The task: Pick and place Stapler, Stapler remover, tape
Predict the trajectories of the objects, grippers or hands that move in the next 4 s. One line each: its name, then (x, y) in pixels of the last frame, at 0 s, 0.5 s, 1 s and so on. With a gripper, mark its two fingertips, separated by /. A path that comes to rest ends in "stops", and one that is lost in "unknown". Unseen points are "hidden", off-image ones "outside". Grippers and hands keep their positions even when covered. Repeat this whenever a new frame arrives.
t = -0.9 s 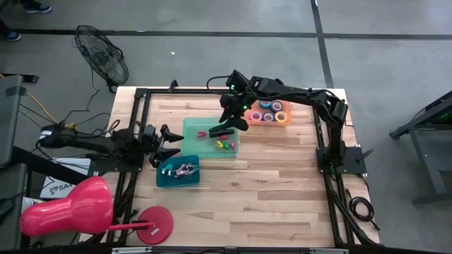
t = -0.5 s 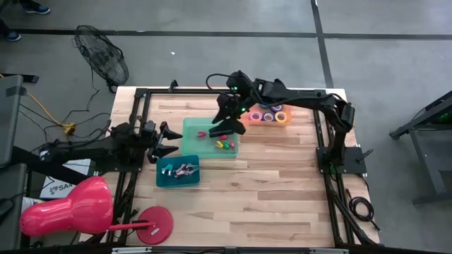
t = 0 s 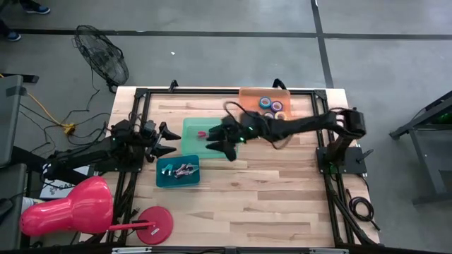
robot's right gripper: (205, 145)/(206, 139) (249, 140)/(249, 134) (276, 140)/(275, 134) (277, 147)/(277, 141) (278, 147)/(280, 140) (279, 153)/(279, 146) stops

